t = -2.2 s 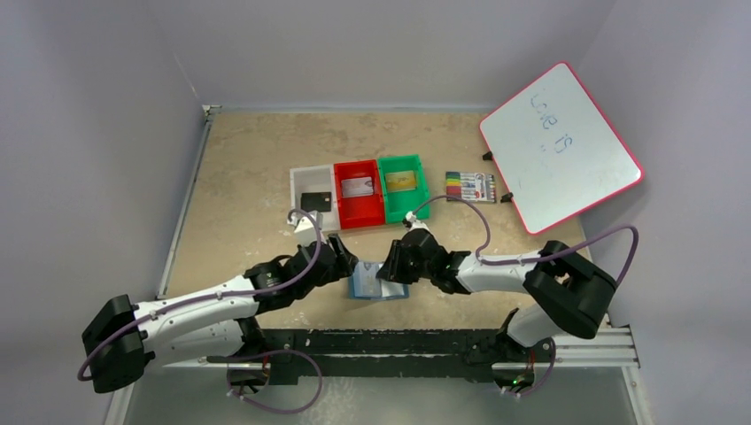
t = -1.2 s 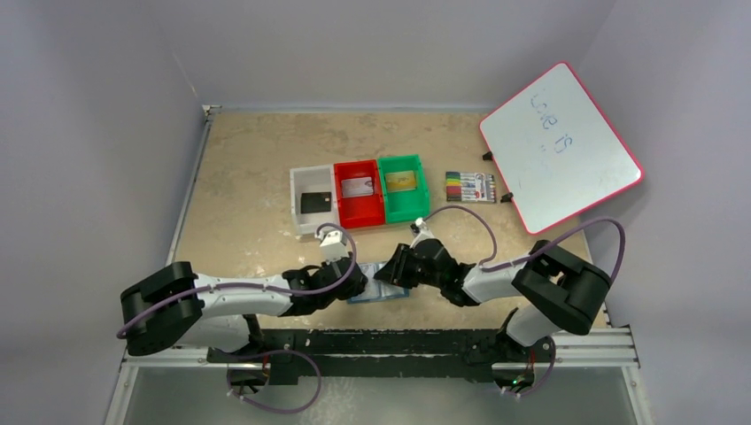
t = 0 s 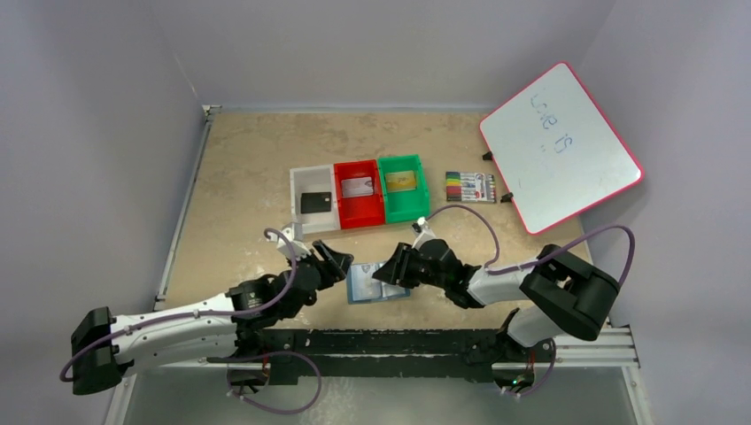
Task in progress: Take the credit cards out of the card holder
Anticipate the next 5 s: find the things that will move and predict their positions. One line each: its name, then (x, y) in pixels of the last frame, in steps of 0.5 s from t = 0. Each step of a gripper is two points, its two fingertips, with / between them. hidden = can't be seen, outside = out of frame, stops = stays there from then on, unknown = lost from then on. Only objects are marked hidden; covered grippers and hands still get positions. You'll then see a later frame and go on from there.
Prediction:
robot's left gripper: (337, 261)/(350, 255) (353, 268)/(361, 265) (355, 272)/(365, 268) (360, 277)/(364, 275) (364, 275)/(365, 275) (363, 275)/(364, 275) (363, 275)/(363, 275) (363, 274)/(363, 274) (363, 275)/(363, 275) (357, 275)/(363, 273) (365, 274)/(372, 272)

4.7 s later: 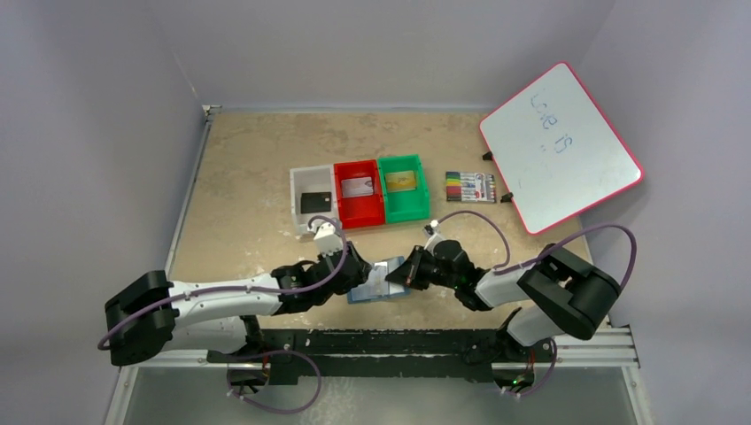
silver credit card with magnetic stripe: (378, 278) (379, 278) (379, 278) (382, 276) (388, 268) (398, 252) (423, 242) (429, 234) (418, 227) (401, 211) (374, 201)
robot's left gripper: (361, 268)/(369, 266) (367, 276)/(372, 274) (368, 277)/(369, 277) (363, 278)/(364, 278) (359, 278)/(365, 276) (368, 272)/(375, 271) (398, 275)/(402, 275) (389, 269)/(395, 268) (381, 269)/(387, 268) (364, 265)/(370, 264) (340, 267)/(348, 265)
robot's right gripper: (386, 277)/(386, 277) (385, 276)/(385, 276) (381, 276)/(381, 276) (382, 271)/(382, 271) (391, 264)/(391, 264) (401, 250)/(401, 250) (426, 241)/(426, 241) (434, 233)/(434, 233) (422, 228)/(422, 228) (409, 214)/(409, 214) (391, 194)/(391, 194)

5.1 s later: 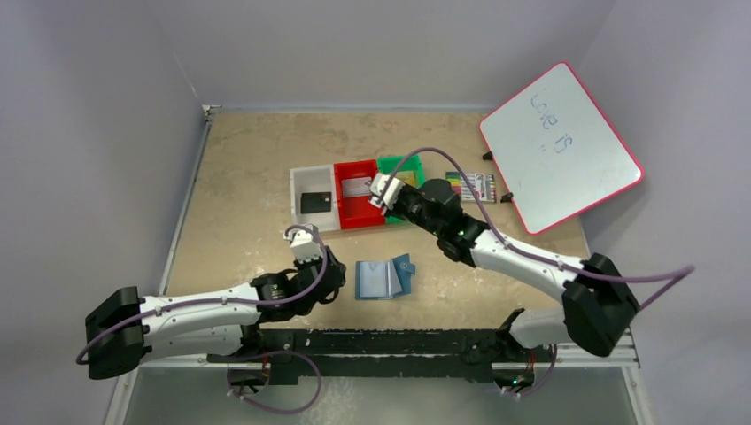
robot's left gripper: (335, 268)/(343, 266) (305, 271)/(325, 264) (293, 269)/(314, 259) (288, 266)/(309, 255) (283, 267)/(305, 256) (284, 267)/(305, 256) (286, 267)/(308, 257) stops
robot's right gripper: (380, 187)/(380, 187) (352, 178)/(352, 178) (359, 180)/(359, 180) (357, 181)/(357, 181) (353, 176)/(353, 176) (354, 183)/(354, 175) (351, 175)/(352, 159) (350, 159)/(358, 151) (355, 199)/(356, 199) stops

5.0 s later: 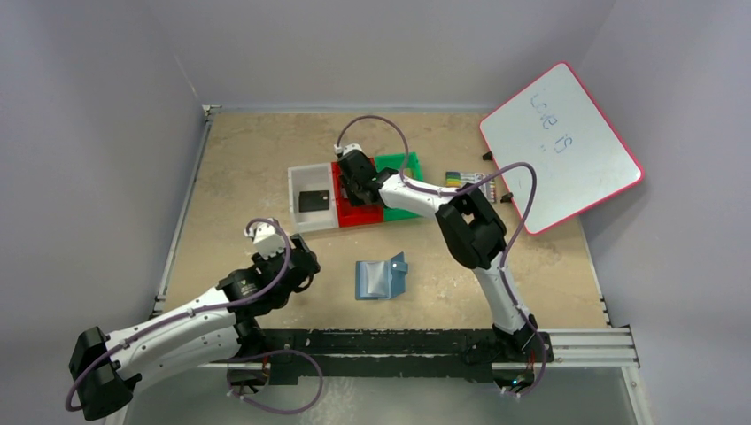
robot's left gripper: (292, 265)/(312, 255) (292, 265)/(312, 254) (292, 264)/(312, 254) (292, 265)/(312, 254) (286, 263)/(304, 250) (288, 265)/(305, 253) (291, 265)/(309, 253) (299, 265)/(317, 253) (321, 268)/(338, 260) (338, 269)/(354, 263) (349, 274)/(367, 270)
robot's right gripper: (353, 196)/(354, 196) (350, 197)/(351, 196) (347, 192)/(349, 191) (338, 200)/(357, 192) (336, 290)/(360, 276) (354, 296)/(379, 285) (367, 296)/(381, 291) (372, 289)/(384, 286) (395, 283)/(398, 283) stops

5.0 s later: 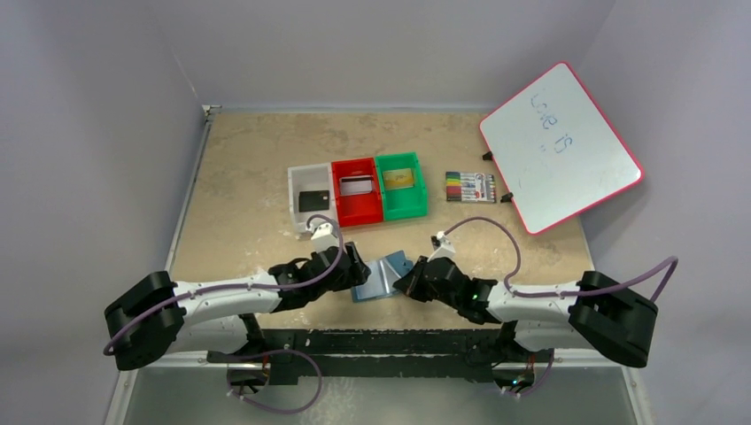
robot's left gripper: (350, 274)/(368, 269) (353, 274)/(371, 270) (363, 273)/(370, 271) (367, 271)/(367, 271) (364, 270)/(364, 270) stops
robot's right gripper: (393, 285)/(393, 285) (399, 288)/(399, 288) (400, 286)/(400, 286) (398, 280)/(405, 283) (385, 266)/(393, 266) (363, 272)/(377, 270) (362, 276)/(372, 273) (369, 275)/(377, 274) (363, 280)/(376, 275) (366, 284)/(377, 280) (364, 288)/(380, 280)

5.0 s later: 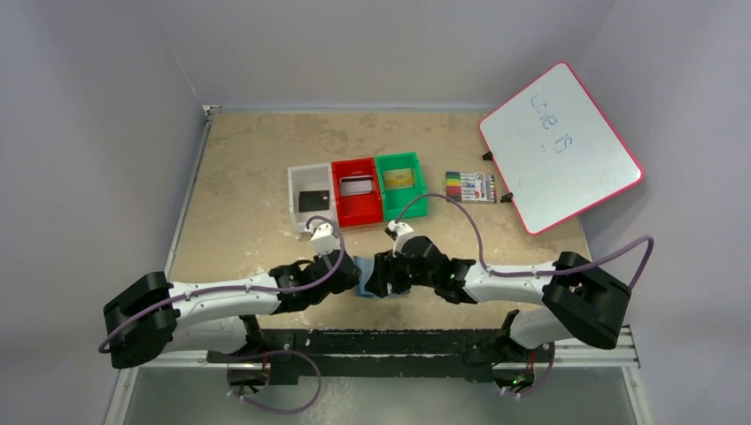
robot's right gripper: (364, 288)/(380, 280) (363, 292)/(379, 284) (361, 291)/(376, 283) (368, 282)/(377, 279) (388, 269)/(403, 269) (397, 260)/(409, 260) (371, 278)/(380, 276) (380, 279)/(386, 278) stops

